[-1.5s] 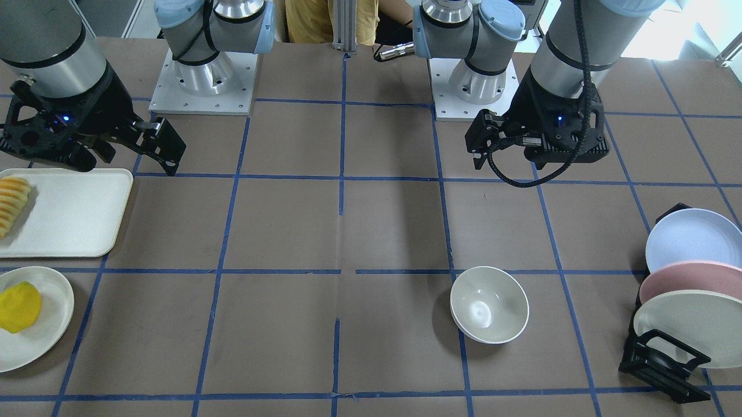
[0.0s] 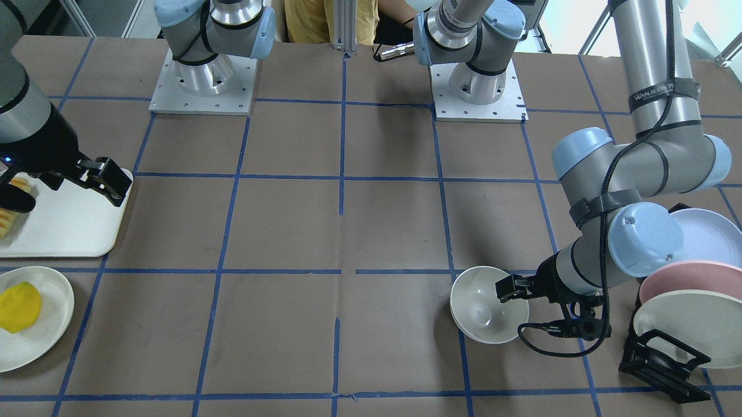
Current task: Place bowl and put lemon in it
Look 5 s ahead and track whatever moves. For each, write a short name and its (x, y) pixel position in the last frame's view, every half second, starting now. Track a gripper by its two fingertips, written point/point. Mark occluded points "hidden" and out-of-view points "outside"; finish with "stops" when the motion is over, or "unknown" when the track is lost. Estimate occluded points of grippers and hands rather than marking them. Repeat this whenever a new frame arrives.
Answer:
white bowl: (489, 305) (489, 305) (487, 304) (483, 303) (457, 294) (399, 273) (359, 263) (348, 265) stops
yellow lemon: (19, 307) (19, 307) (19, 307) (19, 307) (19, 307) (19, 307) (19, 307) (36, 303) (87, 290) (177, 284) (268, 282)
robot's left gripper: (546, 299)/(502, 299) (538, 308)/(498, 307) (531, 309)/(497, 309) (510, 308)/(509, 308) (507, 304)/(507, 304) (449, 284)/(449, 284) (386, 260)/(386, 260) (379, 266)/(379, 266) (390, 265)/(366, 266) (450, 244)/(402, 243) (516, 192)/(462, 188)
robot's right gripper: (120, 201)/(63, 185) (78, 241)/(21, 226) (36, 270)/outside (15, 287)/outside (30, 301)/outside (49, 302)/outside (48, 303)/(12, 302) (37, 298)/(1, 297) (89, 285)/(52, 281) (211, 277)/(177, 270) (300, 278)/(268, 272)

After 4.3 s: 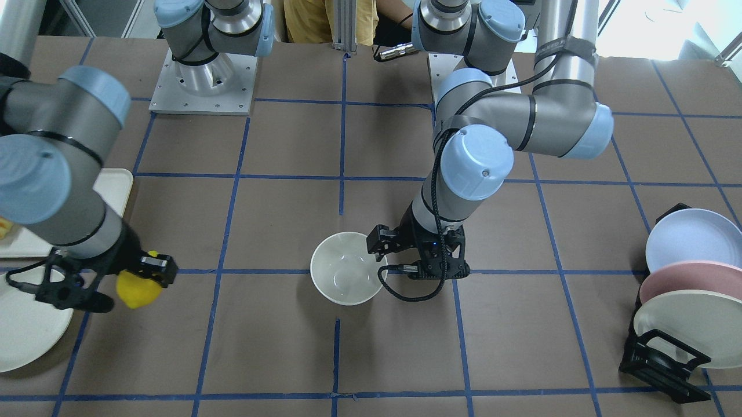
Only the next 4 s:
yellow lemon: (139, 285) (230, 283) (318, 281) (335, 278) (342, 276) (346, 277) stops
robot's left gripper: (420, 258)/(377, 258) (487, 213)/(435, 210) (534, 169)/(479, 166) (535, 168)/(481, 166) (536, 166)/(482, 164) (539, 165)/(484, 163) stops
robot's right gripper: (162, 281)/(126, 274) (267, 276)/(234, 270) (336, 276)/(305, 272) (358, 268)/(328, 265) (359, 269)/(329, 266) (359, 271)/(330, 268) (362, 267)/(320, 262) (314, 255)/(266, 247) (202, 208)/(146, 199)

